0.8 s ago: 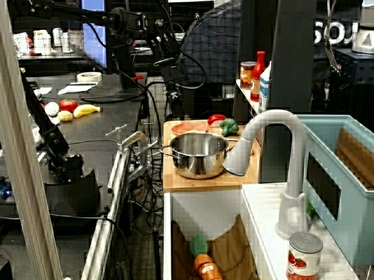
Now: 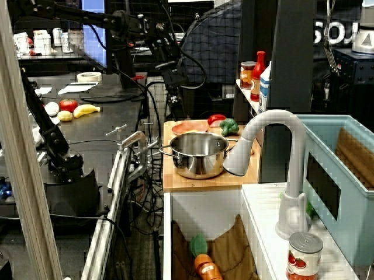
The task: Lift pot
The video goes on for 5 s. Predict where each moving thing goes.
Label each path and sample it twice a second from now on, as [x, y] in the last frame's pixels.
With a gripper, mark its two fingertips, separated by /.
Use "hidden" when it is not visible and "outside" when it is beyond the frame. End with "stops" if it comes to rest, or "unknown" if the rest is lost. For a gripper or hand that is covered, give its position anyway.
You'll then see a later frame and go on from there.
stainless steel pot: [199, 155] [199, 155] [199, 155] [199, 155] [199, 155] [199, 155] [199, 155] [198, 154] [188, 153] [190, 154] [200, 122]
black robot gripper: [180, 120]/[178, 114] [183, 127]/[183, 119] [185, 134]/[186, 125] [185, 144]/[189, 133] [184, 152]/[190, 140] [184, 158]/[190, 145] [183, 167]/[191, 154] [185, 168]/[191, 157] [184, 166]/[186, 162] [186, 161]/[187, 158] [194, 124]/[195, 121]

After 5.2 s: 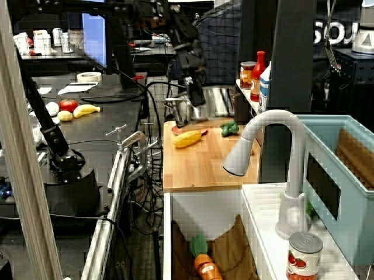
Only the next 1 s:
stainless steel pot: [205, 106] [189, 100] [179, 97]
black robot gripper: [199, 106]/[198, 103] [183, 98]/[183, 96] [174, 95]/[174, 92]

